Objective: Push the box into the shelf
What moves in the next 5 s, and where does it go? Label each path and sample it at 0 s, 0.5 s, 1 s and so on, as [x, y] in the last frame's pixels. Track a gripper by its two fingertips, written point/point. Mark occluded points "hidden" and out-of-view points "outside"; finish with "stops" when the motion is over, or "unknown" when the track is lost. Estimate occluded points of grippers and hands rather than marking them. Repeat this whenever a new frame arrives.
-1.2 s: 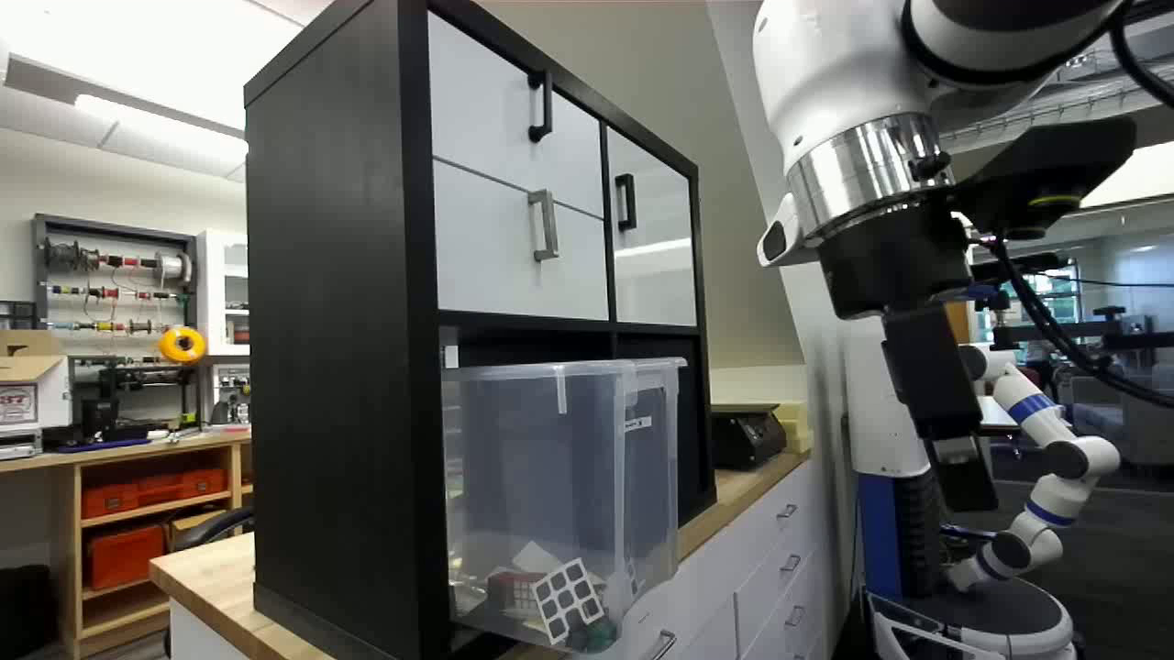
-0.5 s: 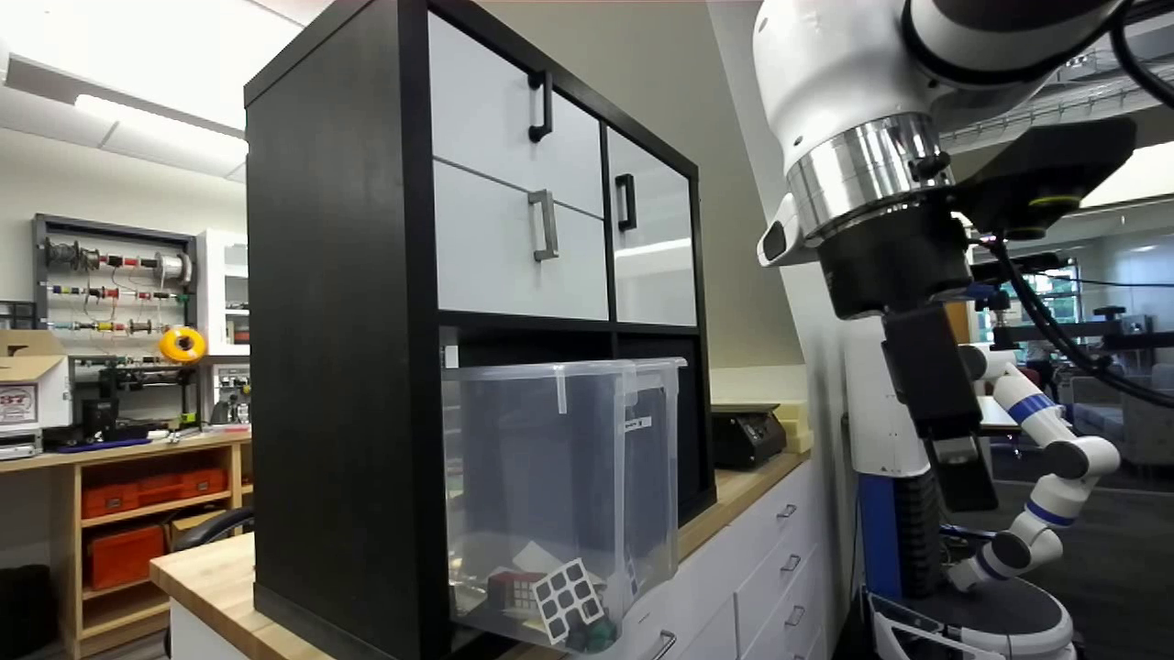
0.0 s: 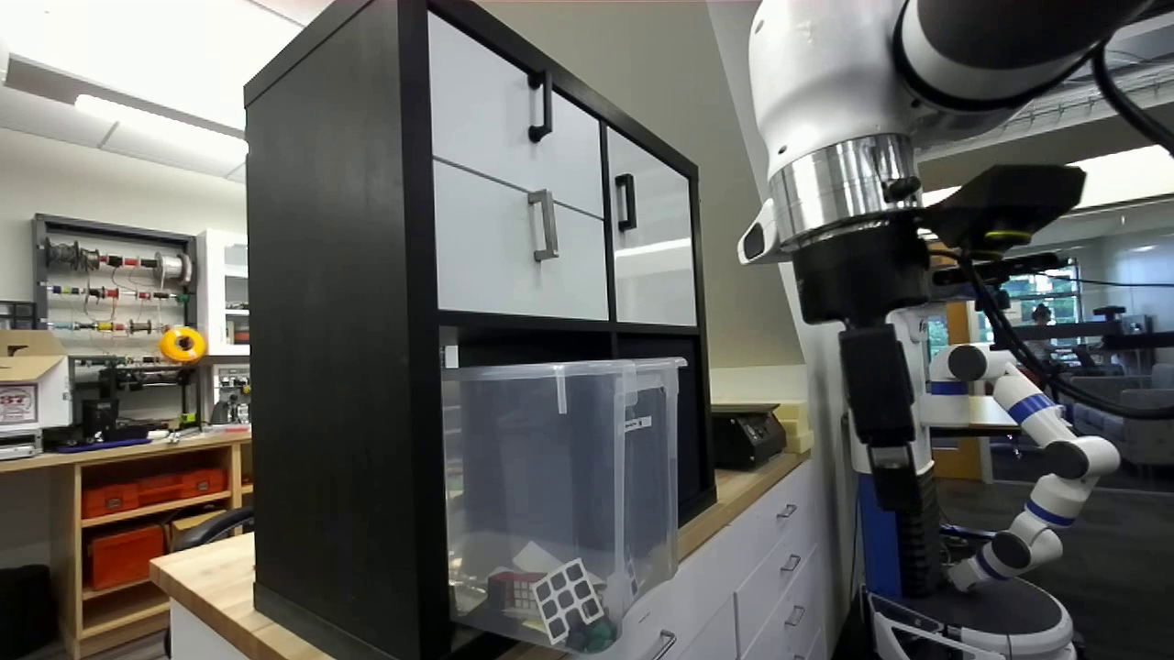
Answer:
clear plastic box: [539, 499] [539, 499] [539, 499] [539, 499] [529, 497] [520, 495] [510, 493] [499, 489] [491, 487] stops
gripper: [893, 471]/[899, 508] [802, 468]/[786, 501] [738, 463]/[708, 487] [680, 459]/[645, 483] [648, 459]/[610, 481] [622, 461]/[581, 483] [591, 458]/[548, 481] [574, 456]/[529, 478] [565, 452]/[521, 474] [563, 451]/[519, 473] [575, 462]/[530, 484]

